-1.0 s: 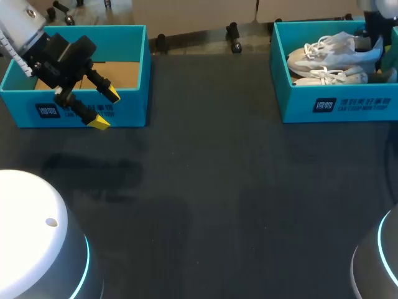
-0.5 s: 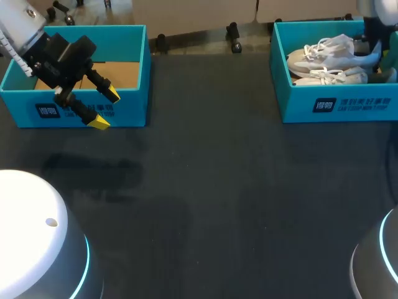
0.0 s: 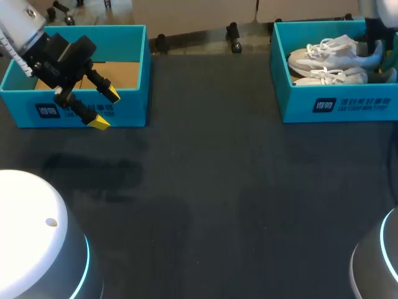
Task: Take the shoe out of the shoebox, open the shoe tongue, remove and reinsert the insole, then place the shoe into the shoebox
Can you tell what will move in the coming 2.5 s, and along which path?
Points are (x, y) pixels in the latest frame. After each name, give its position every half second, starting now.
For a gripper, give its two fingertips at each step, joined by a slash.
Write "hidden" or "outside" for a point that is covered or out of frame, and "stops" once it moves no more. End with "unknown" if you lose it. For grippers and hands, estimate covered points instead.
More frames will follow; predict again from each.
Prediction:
robot's left gripper: (116, 102)/(107, 126) (116, 102)/(107, 126) (115, 96)/(112, 117) (111, 84)/(125, 96) (111, 86)/(137, 90) (112, 77)/(142, 81)
robot's right gripper: (377, 57)/(386, 55) (370, 53)/(390, 49) (360, 48)/(384, 43) (350, 47)/(378, 41) (341, 50)/(372, 45) (331, 61)/(365, 56)

